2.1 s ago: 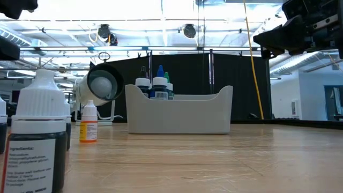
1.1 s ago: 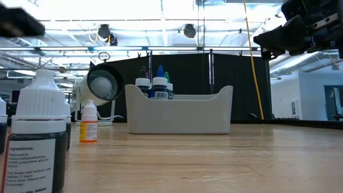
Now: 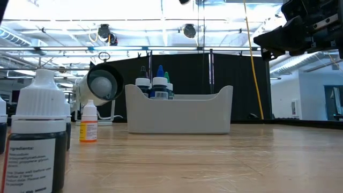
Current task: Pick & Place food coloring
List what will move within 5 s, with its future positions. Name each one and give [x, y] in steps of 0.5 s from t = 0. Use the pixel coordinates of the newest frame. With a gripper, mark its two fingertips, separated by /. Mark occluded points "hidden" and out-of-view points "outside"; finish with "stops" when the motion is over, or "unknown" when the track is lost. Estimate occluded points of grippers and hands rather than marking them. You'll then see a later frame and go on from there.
robot's left gripper: outside [204, 53]/[205, 51] [210, 80]/[210, 81] [212, 94]/[211, 95] [210, 105]/[209, 106] [207, 115]/[206, 117] [206, 115]/[205, 117] [207, 114]/[204, 118] [196, 48]/[194, 46] outside outside

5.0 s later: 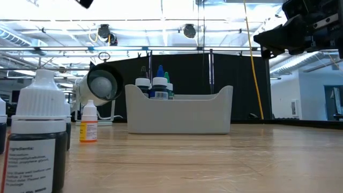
robot's left gripper: outside [110, 49]/[110, 49] [87, 26]/[87, 26] [79, 33]/[77, 32] [80, 35]/[77, 33] [79, 35]/[76, 33] [79, 34]/[76, 33] [79, 33]/[76, 31] [80, 27]/[77, 25] [80, 28]/[77, 26] [80, 30]/[77, 28]
robot's right gripper: [258, 38]/[258, 38] [257, 38]/[257, 38] [258, 40]/[258, 40] [256, 40]/[256, 40] [253, 42]/[253, 42] [253, 42]/[253, 42] [253, 42]/[253, 42] [254, 30]/[254, 30] [216, 21]/[216, 21] [122, 18]/[122, 18] [83, 4]/[84, 12]

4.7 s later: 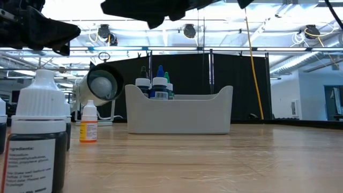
robot's left gripper: [80, 28]/[77, 26] [80, 31]/[77, 29] [80, 31]/[77, 29] [80, 33]/[76, 31] [80, 32]/[76, 31] [81, 27]/[78, 25] [81, 39]/[77, 37] [68, 25]/[66, 23] [12, 32]/outside [19, 85]/outside [20, 105]/outside
robot's right gripper: [101, 11]/[101, 12] [76, 24]/[76, 32] [68, 70]/[72, 72] [77, 9]/[79, 21] outside outside [255, 11]/[255, 11] [259, 22]/[259, 22] [267, 5]/[267, 5] stops

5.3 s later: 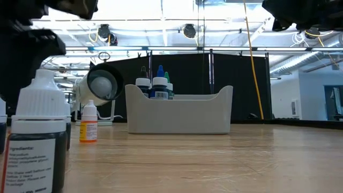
robot's left gripper: [13, 114]/outside [16, 127]/outside [23, 127]/outside [15, 127]/outside [6, 127]/outside [0, 127]/outside outside outside outside outside [101, 7]/outside

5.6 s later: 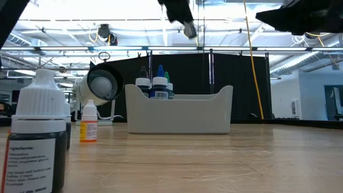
dark food coloring bottle with white cap: [188, 26] [202, 66] [202, 86] [197, 93] [199, 99] [197, 102] stops
robot's left gripper: [195, 26]/[194, 22] [213, 73]/[213, 72] [217, 83]/[217, 83] [201, 88]/[201, 89] [201, 98]/[201, 99] stops
robot's right gripper: [260, 15]/[260, 15] [258, 18]/[258, 18] [258, 19]/[258, 19] [258, 21]/[258, 21] [258, 22]/[258, 22] [259, 22]/[259, 22] [259, 19]/[259, 19] stops

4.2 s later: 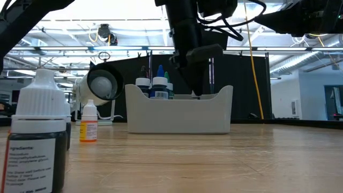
robot's left gripper: [199, 95]/[202, 96] [200, 97]/[202, 98] [198, 98]/[199, 99] [193, 102]/[195, 102] [188, 119]/[190, 121] [196, 108]/[199, 110] [147, 39]/[146, 30] outside [25, 70]/[24, 70] [40, 59]/[38, 59] [36, 18]/[31, 16]
robot's right gripper: [259, 18]/[259, 18] [259, 19]/[259, 19] [258, 19]/[258, 19] [256, 23]/[256, 23] [256, 23]/[256, 23] [256, 23]/[256, 23] [257, 23]/[257, 23] [257, 24]/[257, 24] [256, 30]/[256, 30] [257, 37]/[257, 37] [267, 16]/[267, 16]

